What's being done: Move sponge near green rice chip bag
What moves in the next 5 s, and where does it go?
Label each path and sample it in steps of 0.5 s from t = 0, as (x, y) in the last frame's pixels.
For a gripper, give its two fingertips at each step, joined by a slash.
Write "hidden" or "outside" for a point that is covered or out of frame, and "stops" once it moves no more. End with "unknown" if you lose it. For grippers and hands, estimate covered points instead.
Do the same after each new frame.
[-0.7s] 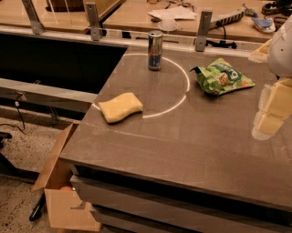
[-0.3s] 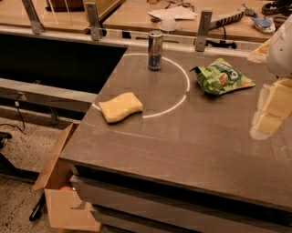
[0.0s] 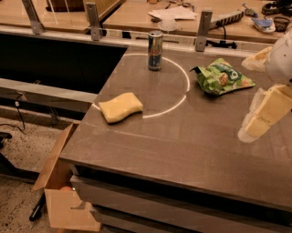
yellow sponge: (120, 107) (120, 107) (120, 107) (120, 107) (120, 107) (120, 107) (120, 107) (120, 107) (121, 107) (120, 106) (127, 106)
white robot gripper with yellow fingers: (244, 138)/(244, 64) (210, 150)/(224, 83) (188, 154)/(209, 91) (171, 156)/(197, 94) (146, 153)/(183, 97) (130, 146)/(169, 91) (118, 139)/(159, 89) (112, 133)/(152, 89) (113, 124)/(146, 90) (115, 116)/(136, 92) (121, 115)/(142, 95)

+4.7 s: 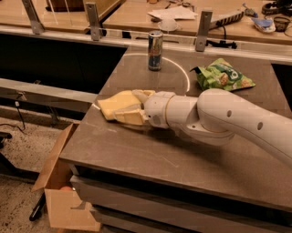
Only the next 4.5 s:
yellow sponge: (120, 105) (130, 107) (141, 108) (158, 108) (187, 106) (216, 104) (219, 97) (216, 96) (215, 100) (215, 100)
white robot gripper with yellow fingers: (115, 114)/(134, 92) (124, 116)/(146, 96) (133, 117)/(158, 100) (149, 117)/(176, 102) (177, 113)/(206, 101) (205, 109)/(235, 100) (210, 102)/(238, 94) (203, 102)/(241, 92) (191, 110)/(256, 92) (192, 117)/(260, 96)

